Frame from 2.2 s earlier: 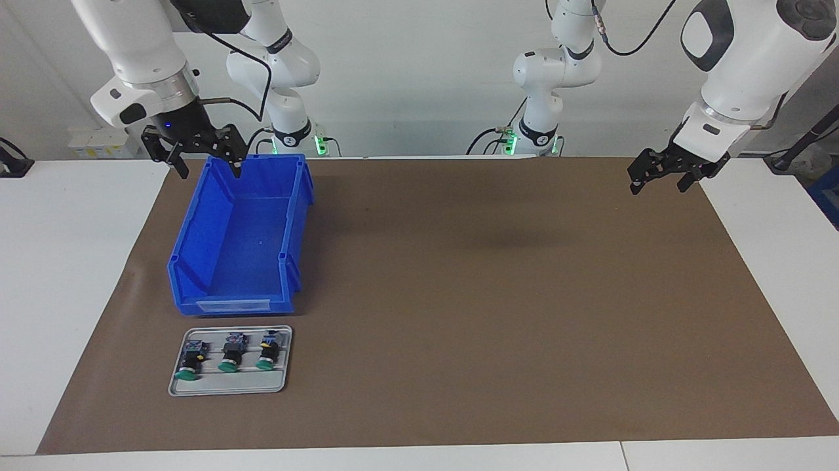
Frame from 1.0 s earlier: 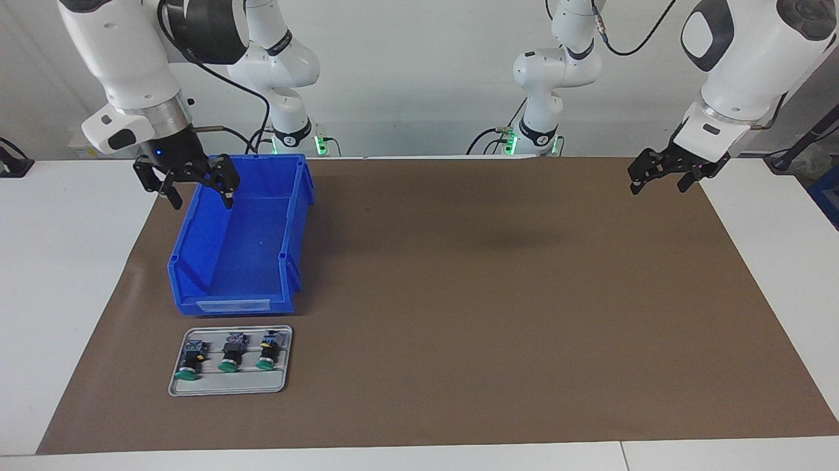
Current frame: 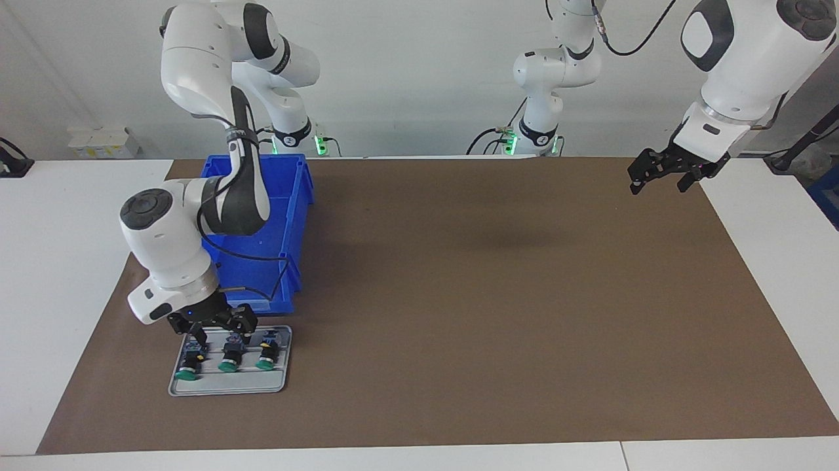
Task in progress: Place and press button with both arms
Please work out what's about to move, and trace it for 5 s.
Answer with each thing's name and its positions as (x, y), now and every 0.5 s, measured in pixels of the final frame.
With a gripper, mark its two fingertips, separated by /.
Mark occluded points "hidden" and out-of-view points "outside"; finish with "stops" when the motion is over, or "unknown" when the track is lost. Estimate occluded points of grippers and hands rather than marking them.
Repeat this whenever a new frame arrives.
green push button: (232, 352) (232, 352) (234, 348) (239, 338) (244, 328) (281, 310) (373, 278) (400, 264) (439, 263) (449, 264) (454, 266)
robot's left gripper: (638, 189)/(682, 187) (638, 189)/(682, 187) (638, 189)/(682, 187) (638, 189)/(682, 187) (638, 189)/(682, 187) (638, 189)/(682, 187) (638, 189)/(682, 187) (638, 189)/(682, 187) (638, 189)/(682, 187) (630, 191)/(675, 190) (611, 203)/(658, 210)
robot's right gripper: (205, 341)/(245, 340) (205, 350)/(243, 350) (213, 348)/(250, 349) (221, 353)/(239, 354) (210, 339)/(228, 343) (289, 300)/(301, 311) (375, 271)/(381, 285) (428, 256)/(430, 270) (446, 259)/(446, 272) (454, 259)/(455, 272) (453, 256)/(455, 276)

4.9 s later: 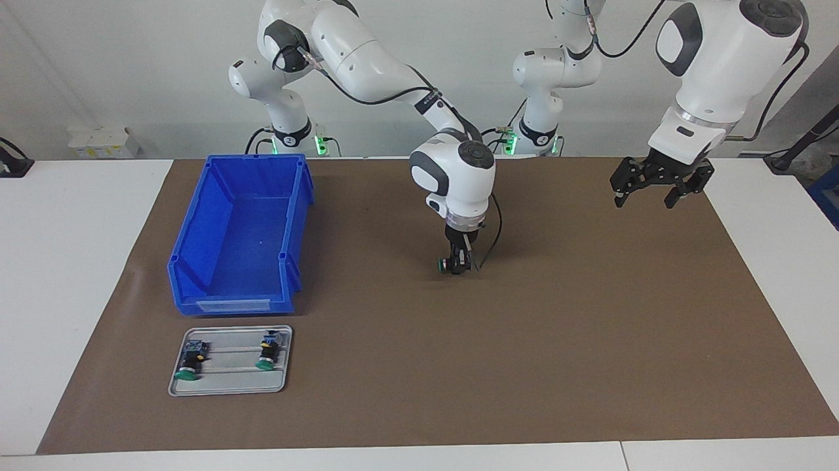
robot's left gripper: (614, 204)/(661, 209) (573, 213)/(617, 232) (483, 236)/(516, 262) (448, 244)/(470, 271) (441, 250)/(456, 277) (443, 252)/(455, 279) (443, 249)/(452, 276) (442, 249)/(450, 274) (438, 253)/(445, 274) (439, 255)/(445, 274) (442, 261)/(446, 273)
robot's right gripper: (453, 258)/(455, 274) (450, 249)/(456, 276) (390, 236)/(406, 262) (316, 220)/(345, 239) (226, 216)/(269, 220) (187, 192)/(237, 193) (190, 190)/(240, 190) (193, 185)/(243, 184) stops

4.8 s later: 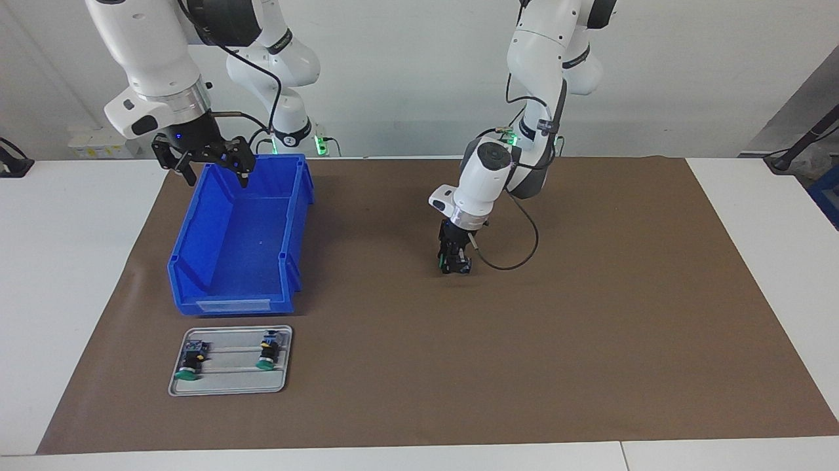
green push button: (454, 264) (454, 269) (455, 273) (455, 276) (457, 274) (457, 267) (457, 253) (463, 241) (471, 236) stops
robot's left gripper: (440, 259)/(445, 273) (444, 263)/(449, 275) (438, 273)/(446, 285) (444, 276)/(454, 290) (446, 273)/(454, 287) (445, 260)/(453, 274) (445, 243)/(452, 257) (455, 230)/(461, 244) (463, 228)/(468, 241) stops

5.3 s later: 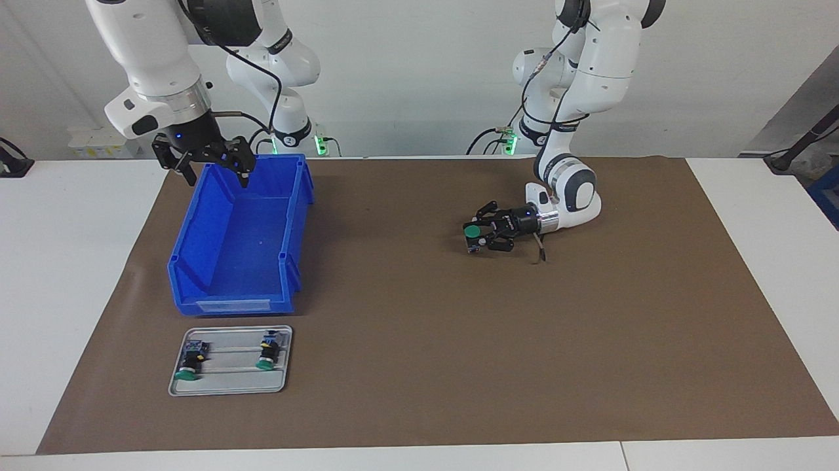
robot's left gripper: (465, 229)/(470, 242) (462, 228)/(467, 241) (463, 225)/(471, 245) (470, 223)/(482, 252) (485, 232)/(499, 265) (506, 226)/(516, 267) (526, 212)/(535, 256) (526, 203)/(543, 230) (482, 210)/(490, 213) (482, 220)/(482, 220) (480, 232)/(480, 232)

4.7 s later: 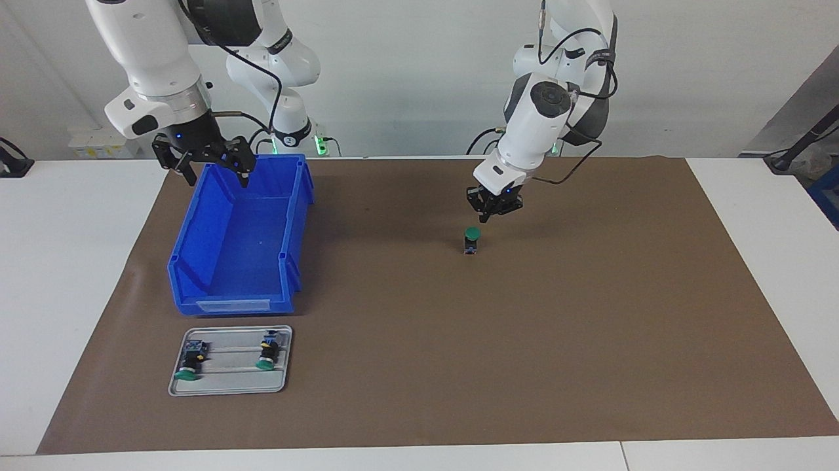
robot's left gripper: (479, 228)/(480, 228) (480, 234)/(480, 234) (474, 237)/(475, 237) (474, 240)/(474, 240) (494, 231)/(494, 231) (582, 237)/(590, 238) (610, 199)/(638, 200) (620, 191)/(654, 190) (613, 194)/(659, 193) (608, 201)/(653, 200) (602, 201)/(646, 201)
robot's right gripper: (195, 182)/(244, 184) (191, 182)/(239, 184) (190, 182)/(238, 184) (190, 182)/(238, 184) (193, 182)/(240, 184) (210, 183)/(257, 184) (282, 188)/(325, 190) (363, 201)/(402, 205) (415, 223)/(452, 227) (454, 230)/(486, 233) (461, 237)/(490, 239)

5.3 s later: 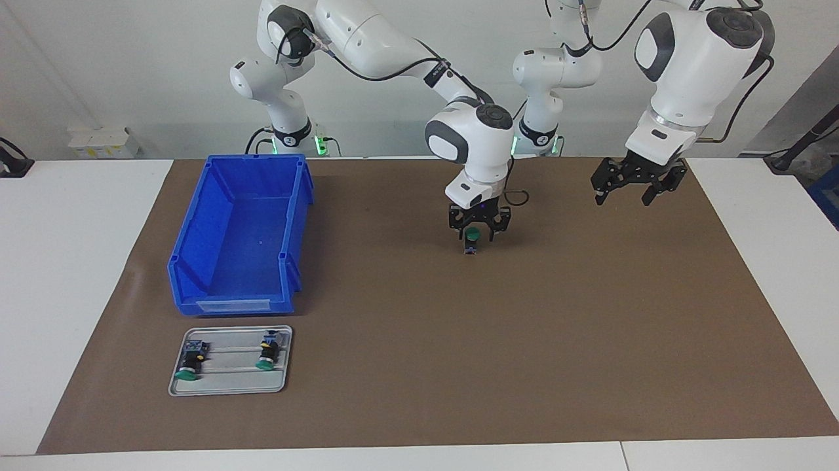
green push button: (471, 241) (472, 241) (454, 242) (405, 233) (315, 226) (283, 246) (253, 267) (240, 279) stops
robot's right gripper: (459, 237)/(484, 239) (464, 236)/(479, 238) (440, 235)/(456, 237) (370, 223)/(386, 228) (292, 218)/(309, 223) (231, 230)/(248, 234) (223, 256)/(239, 260) (235, 277)/(250, 280) (225, 274)/(256, 281) (204, 250)/(242, 256) (175, 198)/(220, 203)

